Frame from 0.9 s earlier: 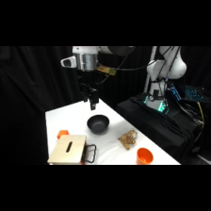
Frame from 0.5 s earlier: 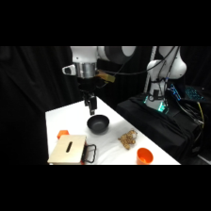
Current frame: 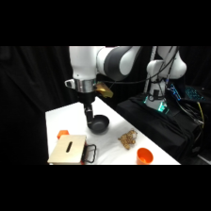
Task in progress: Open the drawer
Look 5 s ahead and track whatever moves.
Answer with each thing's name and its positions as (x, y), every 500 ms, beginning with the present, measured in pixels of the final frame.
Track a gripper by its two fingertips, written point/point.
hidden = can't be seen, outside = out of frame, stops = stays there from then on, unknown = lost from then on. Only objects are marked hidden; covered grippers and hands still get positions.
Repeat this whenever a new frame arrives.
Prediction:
wooden drawer with red front and black handle: (75, 154) (75, 154) (75, 154) (75, 154) (75, 154) (75, 154) (75, 154) (77, 154) (82, 153) (90, 152) (95, 150)
wooden box with slotted top: (68, 152) (68, 152) (68, 152) (68, 152) (68, 152) (68, 152) (68, 152) (68, 152) (71, 153) (75, 153) (78, 153)
black robot gripper: (90, 127)/(87, 116) (88, 136)/(88, 125) (89, 141)/(89, 130) (90, 146)/(90, 135) (91, 151)/(90, 139) (91, 153)/(92, 142) (93, 154)/(93, 143) (95, 155)/(95, 143) (99, 153)/(98, 143) (105, 150)/(103, 140) (110, 147)/(107, 138)

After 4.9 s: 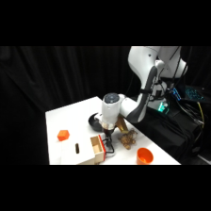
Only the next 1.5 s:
wooden drawer with red front and black handle: (95, 150) (100, 148) (104, 146) (105, 146)
wooden box with slotted top: (78, 153) (82, 152) stops
black robot gripper: (110, 148)/(106, 138) (114, 144)/(110, 136) (117, 140)/(112, 132) (118, 134)/(113, 126)

